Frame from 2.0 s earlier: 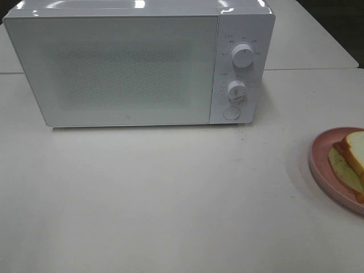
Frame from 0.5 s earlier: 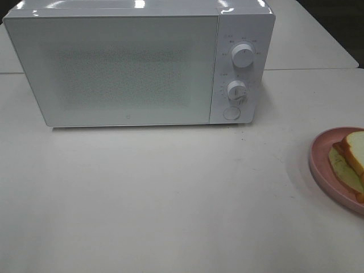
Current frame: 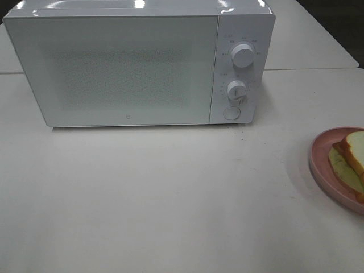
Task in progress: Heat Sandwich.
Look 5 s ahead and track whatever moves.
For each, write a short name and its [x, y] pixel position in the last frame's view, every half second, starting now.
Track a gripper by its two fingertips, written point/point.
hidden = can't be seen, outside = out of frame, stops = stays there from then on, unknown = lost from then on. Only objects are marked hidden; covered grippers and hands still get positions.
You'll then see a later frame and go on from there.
black robot gripper: outside outside [341, 123]/[344, 124] [310, 122]/[313, 123] [273, 129]/[277, 131] [254, 138]/[258, 139] [252, 136]/[256, 137] [263, 131]/[266, 134] [258, 135]/[259, 139] [250, 143]/[251, 147] [237, 129]/[237, 133]

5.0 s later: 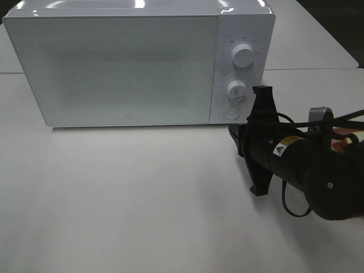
white microwave door: [118, 71] [118, 71] [118, 71] [118, 71] [118, 71] [118, 71] [118, 74] [91, 109] [68, 132] [64, 135] [64, 135]
black robot gripper: [237, 129]/[237, 133] [233, 118]/[233, 121] [232, 115]/[232, 119] stops

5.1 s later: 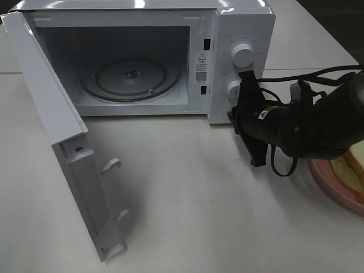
black robot gripper: [231, 113]/[232, 117] [229, 128]/[231, 131] [247, 163]/[252, 166] [270, 187]/[287, 184] [290, 196]/[325, 185] [307, 184]/[346, 173] [304, 183]/[346, 172] [298, 188]/[342, 176] [297, 195]/[338, 181] [310, 192]/[331, 182] [320, 188]/[329, 182]

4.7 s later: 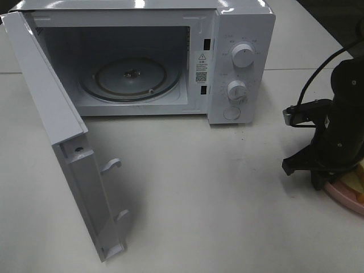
pink plate with sandwich: [362, 169] [363, 168] [363, 168] [363, 169] [363, 170] [363, 172] [353, 173] [341, 176] [324, 180] [298, 166] [256, 157]
black robot gripper: [318, 189]/[328, 183] [321, 188]/[330, 181] [325, 190]/[333, 183] [328, 195]/[336, 187] [325, 197]/[334, 189] [341, 212]/[346, 203] [338, 216]/[342, 207] [333, 224]/[337, 213] [324, 225]/[326, 214] [309, 209]/[310, 197] [281, 195]/[282, 184]

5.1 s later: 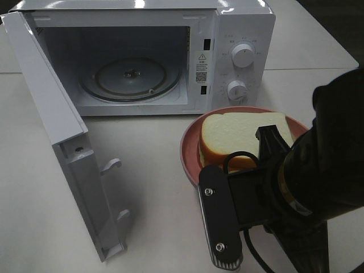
pink plate with sandwich: [248, 156] [236, 146] [218, 142] [204, 145] [191, 140] [174, 129] [157, 117] [143, 108] [134, 102] [130, 95] [129, 87]
black robot gripper: [275, 192]/[276, 181] [270, 179]/[271, 167] [259, 169]/[261, 158] [252, 165]/[254, 155] [239, 158]/[241, 148] [219, 146]/[221, 137] [199, 134]/[200, 125] [182, 123]/[184, 114] [168, 117]/[169, 108] [155, 112]/[156, 104] [147, 106]/[148, 98]

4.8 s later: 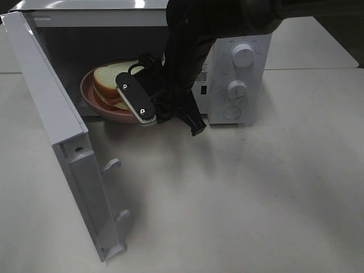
pink plate with sandwich: [129, 91] [131, 83] [133, 77] [137, 75] stops
black robot gripper: [149, 110]/[150, 101] [145, 101]/[145, 93] [142, 95]/[142, 87] [144, 93]/[145, 86] [146, 95]/[146, 79] [147, 99]/[146, 71] [146, 102]/[146, 69] [151, 108]/[151, 73] [162, 121]/[163, 82] [184, 138]/[187, 97] [209, 158]/[217, 115]

